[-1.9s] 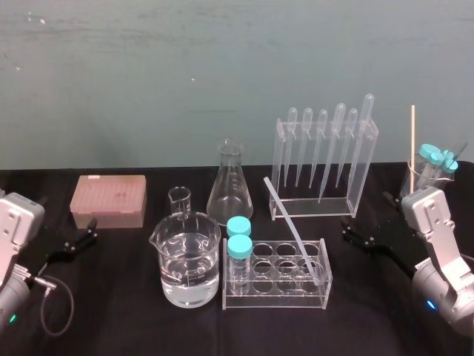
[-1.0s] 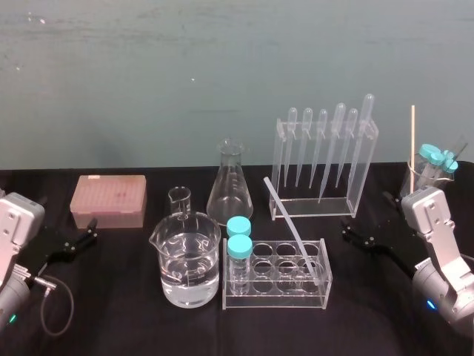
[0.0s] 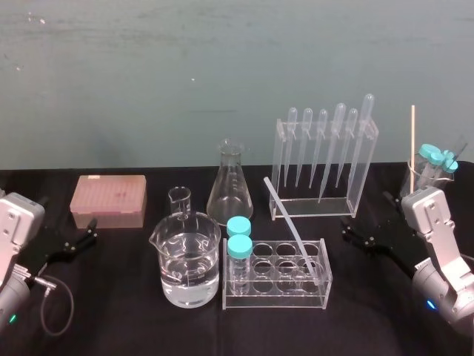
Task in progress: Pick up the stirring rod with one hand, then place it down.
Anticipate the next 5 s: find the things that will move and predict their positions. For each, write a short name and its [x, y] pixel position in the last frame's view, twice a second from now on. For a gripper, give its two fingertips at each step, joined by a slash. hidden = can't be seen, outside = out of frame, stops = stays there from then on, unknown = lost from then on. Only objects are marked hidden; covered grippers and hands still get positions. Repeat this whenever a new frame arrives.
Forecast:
translucent white stirring rod: [292, 231] [292, 231] [292, 231] [292, 231] [292, 231] [292, 231] [292, 231] [293, 231] [292, 196] [304, 142] [305, 153]
robot's right gripper: [344, 218]/[383, 196] [356, 148]/[404, 127] [284, 132]/[326, 104] [245, 185]/[278, 160] [248, 205]/[281, 182] [248, 202]/[278, 182] [256, 197]/[271, 186] [264, 194]/[267, 192] [271, 150]/[274, 148] [291, 98]/[295, 96] [293, 117]/[296, 114]

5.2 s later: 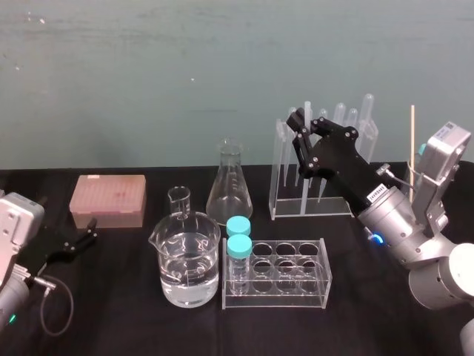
translucent white stirring rod: [306, 158] [305, 157] [305, 157] [305, 157] [305, 157] [305, 157] [305, 157] [305, 157] [306, 163] [305, 178] [301, 194]
robot's right gripper: [292, 115]/[296, 113] [292, 114]/[295, 112] [292, 114]/[296, 111] [292, 114]/[296, 111] [292, 114]/[296, 111] [292, 114]/[296, 111] [292, 114]/[296, 111] [292, 114]/[296, 111] [292, 115]/[295, 113] [292, 137]/[295, 134] [285, 152]/[288, 149]

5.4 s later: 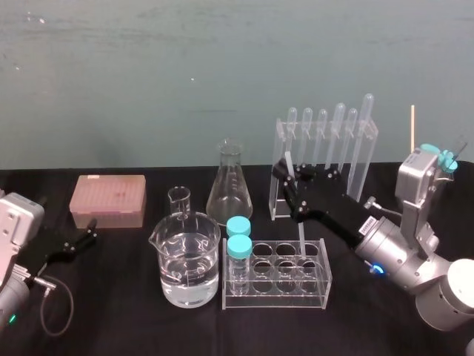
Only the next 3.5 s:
translucent white stirring rod: [297, 207] [296, 216] [295, 224] [294, 231] stops
robot's right gripper: [276, 167]/[279, 164] [268, 185]/[270, 183] [268, 184]/[271, 181] [261, 186]/[274, 174] [254, 193]/[280, 167] [312, 123]/[352, 104] [337, 176]/[376, 161] [338, 175]/[377, 161]

